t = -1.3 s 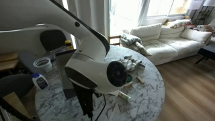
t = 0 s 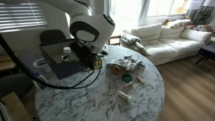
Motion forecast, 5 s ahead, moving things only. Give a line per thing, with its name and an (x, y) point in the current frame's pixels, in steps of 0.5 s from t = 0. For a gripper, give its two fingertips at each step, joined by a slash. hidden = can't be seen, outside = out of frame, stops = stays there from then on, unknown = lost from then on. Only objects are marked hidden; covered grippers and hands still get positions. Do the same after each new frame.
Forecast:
dark blue open box: (65, 58) (59, 55) (56, 52) (53, 52) (53, 52) (54, 52) (53, 52) (50, 53) (51, 53) (53, 52) (54, 52)
small bottle with white cap: (68, 53) (63, 51) (58, 49) (56, 48) (55, 48) (56, 49) (55, 49) (52, 50) (52, 50) (53, 49) (55, 49)
small shiny metal bowl: (68, 59) (63, 56) (59, 53) (57, 52) (57, 52) (58, 53) (57, 53) (54, 53) (54, 53) (55, 53) (56, 52)
gripper: (83, 66)/(82, 66) (78, 63)/(77, 62) (74, 59)/(73, 59) (71, 58)/(71, 57) (72, 58)/(71, 57) (72, 58)/(72, 57) (71, 58)/(71, 57) (69, 57)/(68, 56) stops

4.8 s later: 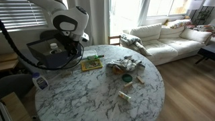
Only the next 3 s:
gripper: (70, 57)/(69, 56) (70, 57)/(70, 56) (71, 57)/(69, 55) (74, 56)/(68, 51) (74, 51)/(66, 44) (70, 40)/(57, 33) (69, 36)/(53, 31)

